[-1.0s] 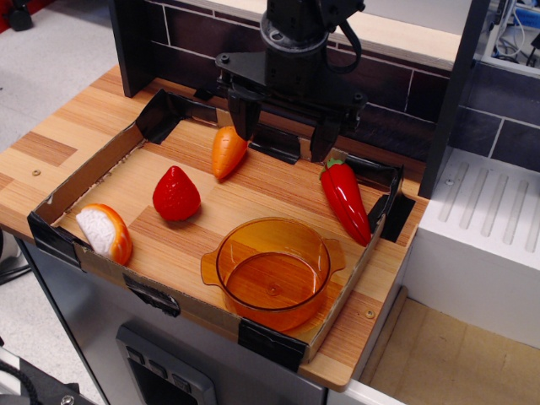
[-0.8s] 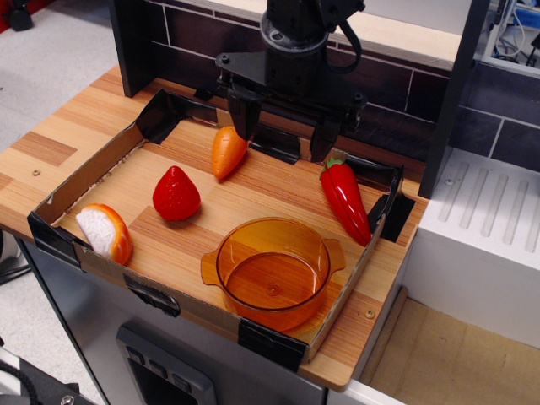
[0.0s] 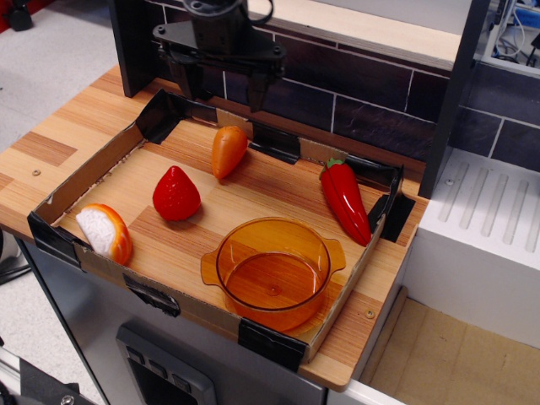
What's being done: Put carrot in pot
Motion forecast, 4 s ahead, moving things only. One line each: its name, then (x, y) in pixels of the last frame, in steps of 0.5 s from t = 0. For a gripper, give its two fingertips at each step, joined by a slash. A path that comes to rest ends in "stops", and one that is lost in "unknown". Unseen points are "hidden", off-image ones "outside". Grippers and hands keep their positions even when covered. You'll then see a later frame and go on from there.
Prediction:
orange toy carrot: (229, 151) (229, 151) (228, 151) (227, 147) (242, 121) (264, 173) (261, 249) (250, 278) (256, 284)
black robot gripper: (190, 98)/(255, 112) (194, 127)/(253, 139) (195, 152)/(250, 163) (204, 153)/(250, 164) (223, 130)/(267, 139) (241, 179)/(292, 193) (242, 239)/(294, 266) (232, 235)/(294, 269) (234, 181)/(304, 211)

